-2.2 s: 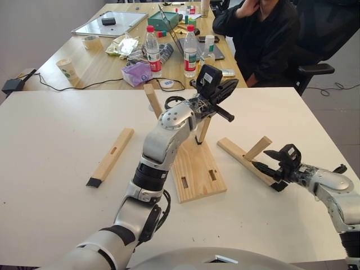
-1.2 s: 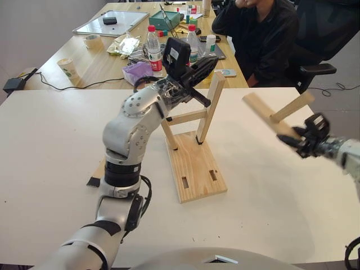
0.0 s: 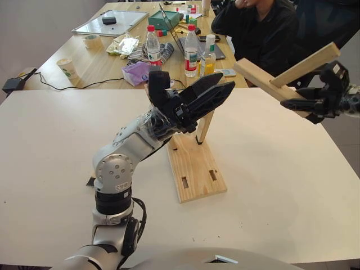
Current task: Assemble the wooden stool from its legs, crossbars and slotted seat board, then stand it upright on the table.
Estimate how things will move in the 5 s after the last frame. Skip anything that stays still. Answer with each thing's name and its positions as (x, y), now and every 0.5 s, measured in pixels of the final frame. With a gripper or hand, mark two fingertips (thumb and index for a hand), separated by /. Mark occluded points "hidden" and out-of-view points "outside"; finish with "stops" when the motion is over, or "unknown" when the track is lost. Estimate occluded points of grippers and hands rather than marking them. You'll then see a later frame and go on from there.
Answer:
slotted wooden leg with black tip: (278, 91) (265, 154) (263, 154) (263, 154) (264, 154) (267, 154) (269, 154) (263, 158) (257, 161) (248, 160) (243, 159)
wooden crossbar: (305, 65) (274, 141) (271, 141) (271, 141) (272, 140) (272, 139) (273, 137) (267, 143) (261, 144) (253, 146) (249, 145)
left gripper: (223, 73)/(235, 83) (235, 70)/(246, 80) (236, 70)/(246, 80) (235, 70)/(246, 79) (235, 69)/(246, 79) (236, 69)/(247, 79) (237, 68)/(249, 78) (238, 70)/(250, 79) (242, 72)/(253, 81) (251, 70)/(264, 79) (254, 70)/(266, 77)
right gripper: (295, 91)/(280, 103) (275, 155)/(263, 161) (272, 157)/(259, 165) (278, 144)/(265, 149) (279, 137)/(268, 141) (277, 135)/(269, 138) (276, 132)/(270, 136) (271, 139)/(265, 142) (264, 141)/(257, 144) (256, 143)/(250, 145) (253, 143)/(247, 146)
hand on the left: (251, 6)/(247, 0) (248, 7)/(245, 1) (248, 7)/(245, 1) (248, 7)/(245, 1) (248, 7)/(245, 1) (248, 8)/(245, 2) (247, 8)/(244, 2) (247, 9)/(243, 3) (243, 12)/(240, 4) (247, 9)/(244, 3) (252, 5)/(249, 1)

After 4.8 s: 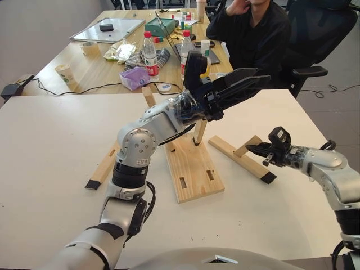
slotted wooden leg with black tip: (242, 159) (246, 158) (246, 159) (246, 149) (248, 157) (248, 159) (248, 159) (248, 159) (252, 154) (265, 127) (281, 82)
wooden crossbar: (247, 146) (252, 144) (253, 144) (251, 134) (250, 143) (250, 145) (250, 145) (250, 145) (258, 139) (275, 106) (292, 48)
left gripper: (258, 69)/(271, 77) (247, 71)/(259, 78) (247, 70)/(260, 77) (247, 70)/(260, 76) (246, 70)/(259, 75) (245, 69)/(258, 74) (244, 69)/(257, 75) (245, 71)/(257, 77) (238, 79)/(249, 85) (220, 91)/(234, 98) (205, 105)/(226, 113)
right gripper: (251, 144)/(245, 146) (256, 142)/(250, 145) (257, 141)/(251, 143) (254, 132)/(248, 135) (253, 141)/(247, 143) (254, 144)/(247, 150) (261, 150)/(255, 159) (265, 156)/(258, 167) (269, 155)/(260, 166) (286, 128)/(276, 141) (306, 78)/(297, 95)

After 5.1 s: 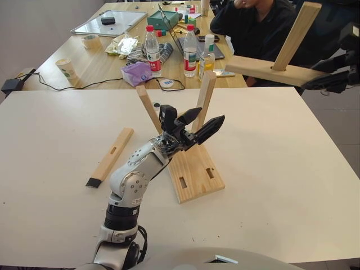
slotted wooden leg with black tip: (284, 73) (261, 54) (249, 59) (234, 64) (224, 67) (222, 68) (221, 68) (218, 64) (215, 64) (196, 104) (180, 129)
wooden crossbar: (296, 37) (278, 17) (270, 18) (257, 24) (248, 28) (247, 29) (248, 29) (254, 26) (231, 26) (233, 94) (217, 126)
left gripper: (202, 108)/(224, 116) (205, 80)/(224, 82) (207, 62)/(218, 59) (202, 62)/(212, 57) (200, 60)/(210, 52) (203, 54)/(213, 45) (204, 51)/(215, 42) (204, 43)/(215, 34) (196, 45)/(205, 37) (200, 88)/(209, 95) (188, 116)/(195, 126)
right gripper: (310, 68)/(301, 86) (292, 49)/(284, 70) (282, 55)/(275, 76) (267, 63)/(261, 83) (257, 69)/(252, 88) (255, 71)/(250, 90) (254, 73)/(249, 93) (259, 76)/(253, 101) (287, 66)/(279, 94) (313, 89)/(308, 104) (318, 93)/(313, 106)
hand on the left: (249, 5)/(246, 0) (250, 5)/(247, 0) (250, 5)/(247, 0) (249, 5)/(247, 0) (247, 5)/(244, 0) (242, 5)/(239, 0) (239, 9)/(237, 1) (241, 7)/(240, 0) (243, 7)/(242, 1) (239, 7)/(240, 1) (244, 6)/(243, 0)

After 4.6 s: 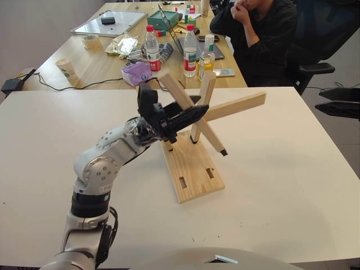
slotted wooden leg with black tip: (192, 113) (176, 133) (167, 146) (163, 151) (160, 152) (159, 154) (158, 156) (162, 157) (167, 157) (166, 160) (166, 162)
wooden crossbar: (233, 107) (213, 131) (201, 146) (196, 149) (194, 150) (192, 152) (192, 153) (195, 157) (197, 160) (193, 168) (191, 173)
left gripper: (201, 97)/(209, 106) (185, 121)/(192, 131) (176, 135)/(182, 146) (172, 139)/(178, 151) (169, 141)/(175, 153) (168, 143)/(173, 156) (167, 145)/(172, 159) (172, 148)/(178, 162) (178, 148)/(183, 164) (177, 151)/(182, 167) (177, 154)/(182, 170)
right gripper: (318, 93)/(314, 106) (318, 93)/(313, 106) (319, 95)/(313, 107) (319, 97)/(313, 109) (319, 99)/(313, 111) (319, 101)/(314, 113) (320, 103)/(314, 115) (321, 104)/(314, 117) (320, 107)/(312, 120) (312, 110)/(305, 124) (290, 118)/(283, 134)
hand on the left: (238, 7)/(239, 1) (245, 6)/(244, 0) (254, 4)/(249, 0) (250, 24)/(250, 25) (244, 42)/(247, 46) (241, 47)/(242, 54) (239, 52)/(238, 61) (238, 54)/(238, 63) (238, 55)/(237, 64) (238, 56)/(238, 66) (239, 58)/(238, 67)

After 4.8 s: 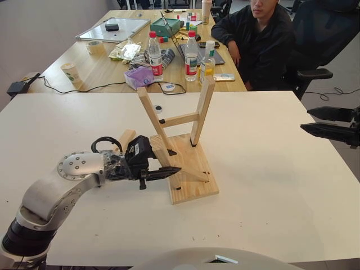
slotted wooden leg with black tip: (166, 161) (167, 162) (167, 163) (168, 164) (167, 163) (165, 159) (165, 159) (164, 159) (167, 149) (169, 137) (168, 138)
wooden crossbar: (190, 172) (192, 173) (193, 174) (194, 175) (194, 177) (193, 176) (220, 131) (247, 127) (244, 141) stops
wooden seat board with two legs attached: (182, 145) (183, 144) (184, 144) (184, 144) (184, 144) (182, 141) (182, 141) (182, 141) (182, 137) (182, 131) (180, 133)
left gripper: (177, 153)/(182, 169) (178, 155)/(182, 171) (179, 157)/(183, 173) (180, 158)/(184, 174) (180, 157)/(183, 174) (178, 153)/(182, 169) (178, 153)/(182, 168) (176, 152)/(180, 168) (178, 143)/(183, 156) (180, 131)/(185, 144) (178, 130)/(184, 142)
right gripper: (307, 111)/(300, 126) (265, 127)/(258, 145) (224, 143)/(216, 165) (189, 157)/(182, 180) (184, 165)/(181, 175) (182, 165)/(182, 176) (214, 120)/(209, 124) (272, 113)/(268, 114) (265, 128)/(262, 130) stops

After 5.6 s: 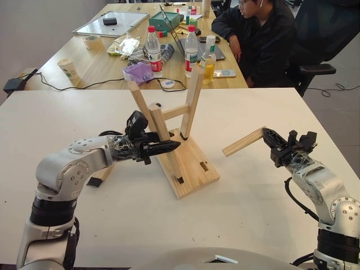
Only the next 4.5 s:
slotted wooden leg with black tip: (167, 143) (174, 137) (170, 118) (185, 146) (204, 183) (214, 194) (217, 208) (217, 208) (219, 214) (221, 224)
wooden crossbar: (245, 141) (245, 141) (247, 140) (254, 133) (259, 123) (258, 123) (248, 127) stops
wooden seat board with two legs attached: (178, 137) (185, 129) (184, 129) (185, 134) stops
left gripper: (174, 134)/(181, 143) (184, 130)/(189, 145) (180, 109)/(187, 118) (194, 135)/(200, 147) (205, 174)/(210, 191) (178, 190)/(185, 211) (173, 191)/(176, 212) (179, 200)/(180, 222) (182, 202)/(183, 215) (182, 193)/(182, 205)
right gripper: (266, 128)/(263, 129) (266, 128)/(263, 129) (268, 127)/(265, 128) (274, 117)/(270, 119) (279, 107)/(276, 108) (276, 105)/(273, 107) (262, 105)/(259, 106) stops
hand on the left: (240, 52)/(239, 61) (240, 52)/(239, 61) (246, 44)/(245, 52) (248, 32)/(250, 40) (243, 25)/(248, 35) (244, 24)/(248, 35) (242, 25)/(247, 37) stops

